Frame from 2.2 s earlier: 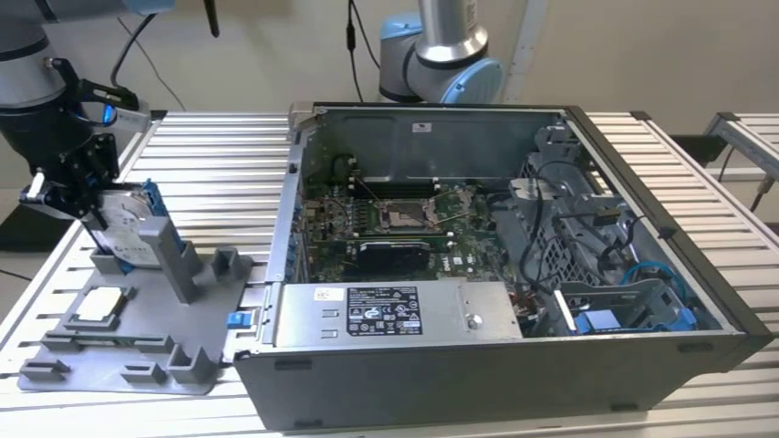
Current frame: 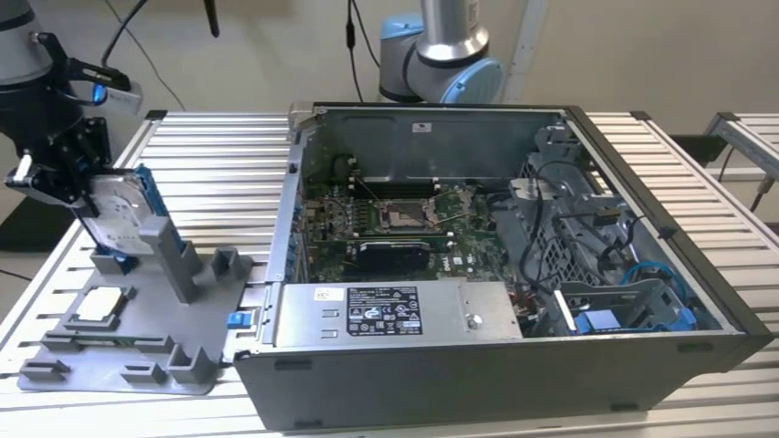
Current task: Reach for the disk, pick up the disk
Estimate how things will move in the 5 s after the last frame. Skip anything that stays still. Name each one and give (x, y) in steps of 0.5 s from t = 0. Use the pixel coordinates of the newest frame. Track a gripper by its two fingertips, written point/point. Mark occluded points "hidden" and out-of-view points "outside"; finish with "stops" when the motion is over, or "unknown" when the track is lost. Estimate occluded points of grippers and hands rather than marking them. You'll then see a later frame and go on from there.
hard disk in blue caddy: (124, 214) (119, 205) (115, 195) (110, 186) (103, 172) (99, 164) (94, 156) (89, 147) (81, 131) (72, 115) (64, 99)
gripper: (97, 209)/(97, 209) (90, 198)/(90, 198) (83, 187)/(83, 187) (76, 176)/(76, 176) (69, 165)/(69, 165) (64, 158)/(64, 158) (60, 151)/(60, 151) (54, 142)/(54, 142) (48, 133)/(48, 133) (40, 121)/(40, 121) (24, 96)/(24, 96)

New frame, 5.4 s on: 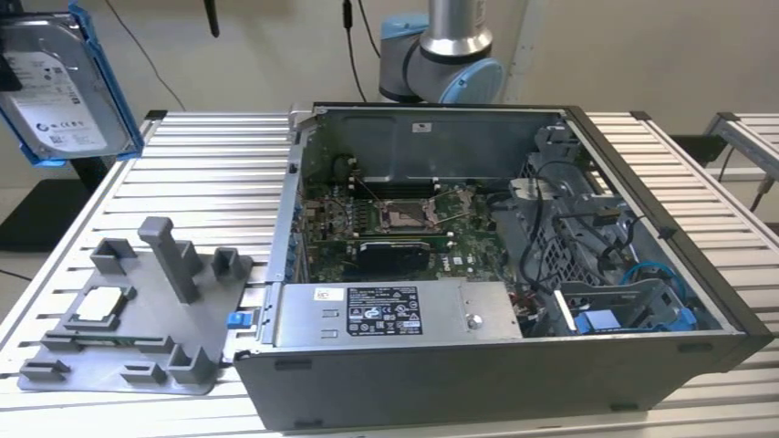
hard disk in blue caddy: (57, 86) (48, 71) (39, 56) (32, 41) (29, 38) (28, 36) (28, 36) (34, 36) (42, 36) (50, 36) (58, 36)
gripper: (15, 81)/(15, 81) (3, 64)/(3, 64) outside outside outside outside outside outside outside (3, 25)/(3, 25) (13, 25)/(13, 25)

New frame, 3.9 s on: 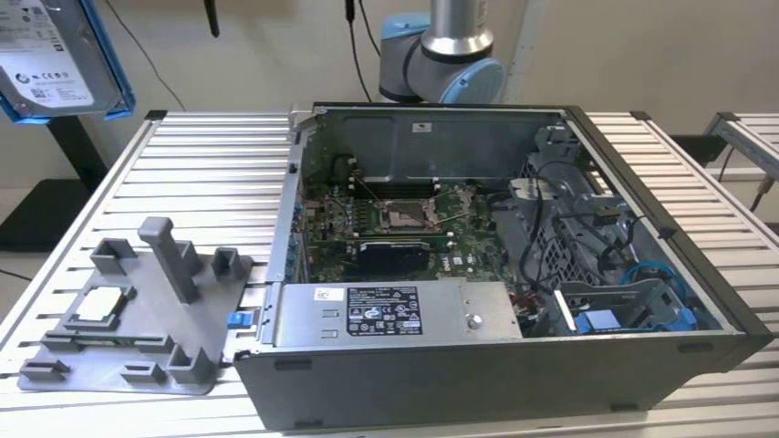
hard disk in blue caddy: (40, 36) (48, 36) (57, 36) (65, 36) (73, 36) (86, 36) (100, 36) (115, 36) (130, 36) (149, 36) (174, 36)
gripper: outside (1, 25)/(1, 25) (11, 25)/(11, 25) (19, 25)/(19, 25) (28, 25)/(28, 25) (42, 25)/(42, 25) (58, 25)/(58, 25) (76, 25)/(76, 25) (96, 25)/(96, 25) (119, 26)/(119, 26) (145, 26)/(145, 26)

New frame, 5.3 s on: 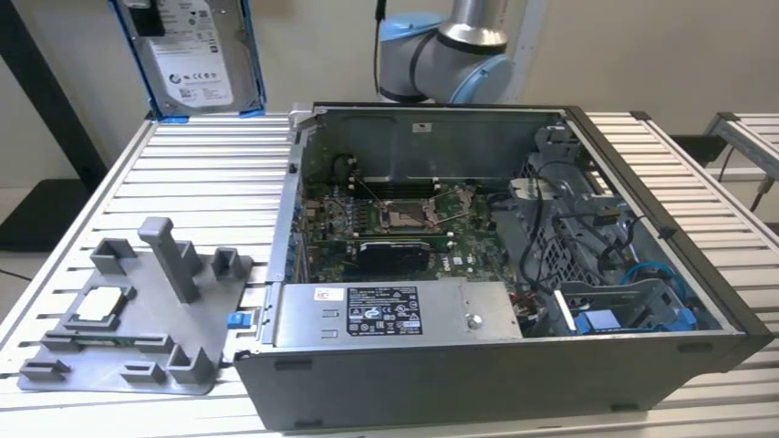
hard disk in blue caddy: (189, 36) (208, 36) (228, 36) (245, 36) (256, 36) (266, 36) (274, 36) (276, 36) (284, 36) (293, 36) (306, 36)
gripper: (159, 26)/(159, 26) (179, 26)/(179, 26) (199, 26)/(199, 26) (223, 27)/(223, 27) (243, 27)/(243, 27) (248, 27)/(248, 27) (249, 27)/(249, 27) (250, 27)/(250, 27) (259, 27)/(259, 27) (270, 27)/(270, 27) (282, 27)/(282, 27)

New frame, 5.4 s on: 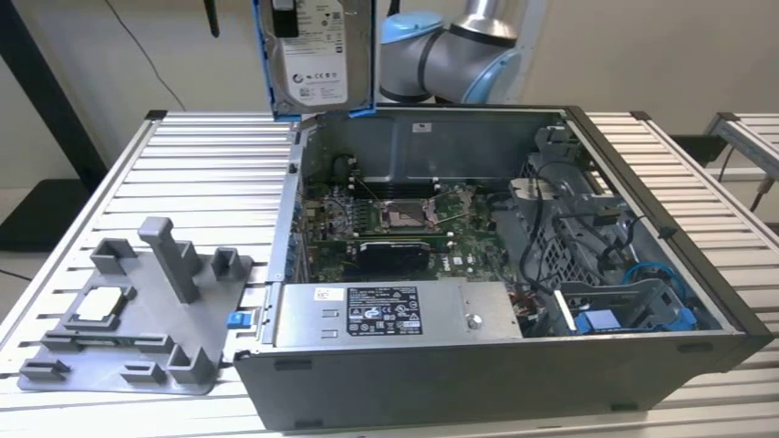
hard disk in blue caddy: (315, 36) (327, 36) (339, 36) (350, 36) (362, 36) (374, 36) (387, 36) (399, 36) (411, 36) (422, 36) (433, 36)
gripper: (293, 28)/(293, 28) (305, 28)/(305, 28) (317, 28)/(317, 28) (329, 28)/(329, 28) (342, 28)/(342, 28) (355, 28)/(355, 28) (367, 29)/(367, 29) (378, 29)/(378, 29) (390, 29)/(390, 29) (401, 29)/(401, 29) (412, 29)/(412, 29)

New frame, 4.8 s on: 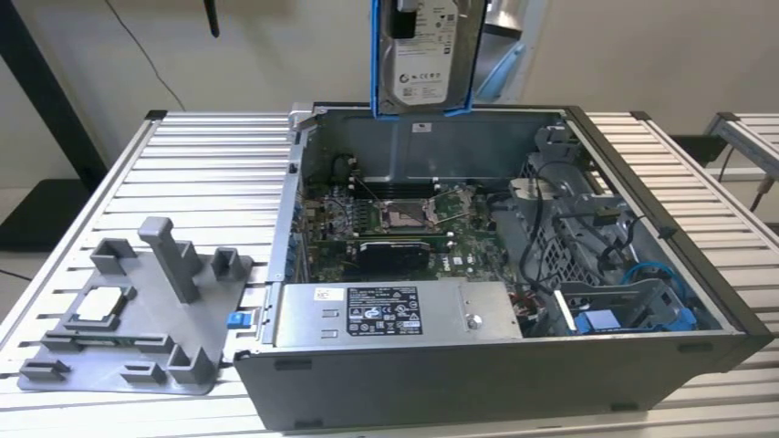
hard disk in blue caddy: (428, 36) (439, 36) (450, 36) (460, 36) (474, 37) (488, 37) (502, 37) (516, 38) (525, 38) (534, 38) (540, 38)
gripper: (408, 29)/(408, 29) (419, 29)/(419, 29) (430, 30)/(430, 30) (440, 30)/(440, 30) (451, 30)/(451, 30) (463, 30)/(463, 30) (478, 30)/(478, 30) (498, 31)/(498, 31) (510, 31)/(510, 31) (517, 31)/(517, 31) (522, 31)/(522, 31)

